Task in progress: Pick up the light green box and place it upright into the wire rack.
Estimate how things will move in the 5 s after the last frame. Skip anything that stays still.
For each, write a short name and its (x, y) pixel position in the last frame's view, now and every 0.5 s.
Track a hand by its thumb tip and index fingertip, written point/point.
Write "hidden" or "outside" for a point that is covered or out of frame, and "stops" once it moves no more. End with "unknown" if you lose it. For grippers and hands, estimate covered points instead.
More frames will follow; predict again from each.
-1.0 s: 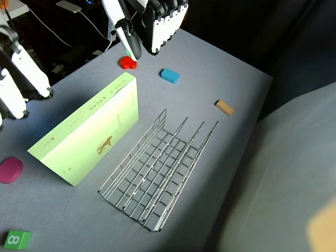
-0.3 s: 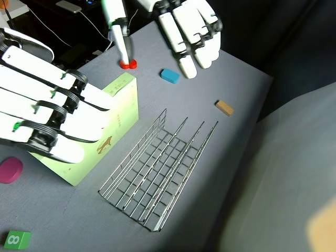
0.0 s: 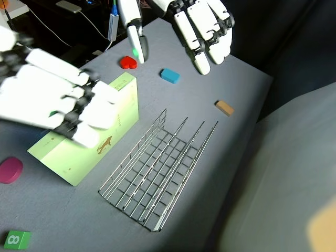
light green box: (90, 127) (90, 127) (90, 127) (90, 127) (90, 127) (91, 128) (72, 120) (80, 111) (106, 114) (129, 122) (133, 129)
left robot hand: (60, 75)/(120, 98) (86, 84)/(140, 93) (93, 89)/(147, 100) (91, 93)/(145, 103) (88, 97)/(143, 106) (90, 102)/(120, 108) (72, 93)/(113, 97) (71, 75)/(127, 75) (100, 73)/(160, 71) (128, 83)/(173, 86) (134, 94)/(172, 97)
right robot hand: (143, 62)/(205, 73) (166, 52)/(224, 58) (171, 52)/(223, 60) (174, 52)/(225, 60) (177, 51)/(227, 59) (176, 51)/(225, 60) (175, 52)/(224, 61) (172, 51)/(218, 64) stops

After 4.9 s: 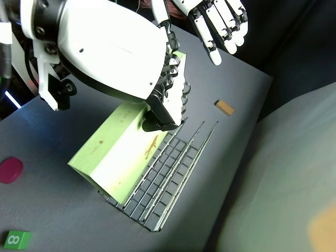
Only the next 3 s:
light green box: (132, 127) (138, 135) (139, 144) (139, 148) (140, 148) stops
left robot hand: (132, 91)/(171, 94) (139, 103)/(175, 108) (140, 117)/(172, 125) (140, 122)/(171, 130) (139, 120)/(179, 128) (138, 119)/(188, 127) (138, 118)/(193, 126)
right robot hand: (173, 51)/(217, 64) (172, 51)/(218, 63) (172, 51)/(219, 62) (171, 51)/(218, 62) (165, 55)/(212, 68) (159, 59)/(207, 74) (156, 61)/(203, 77)

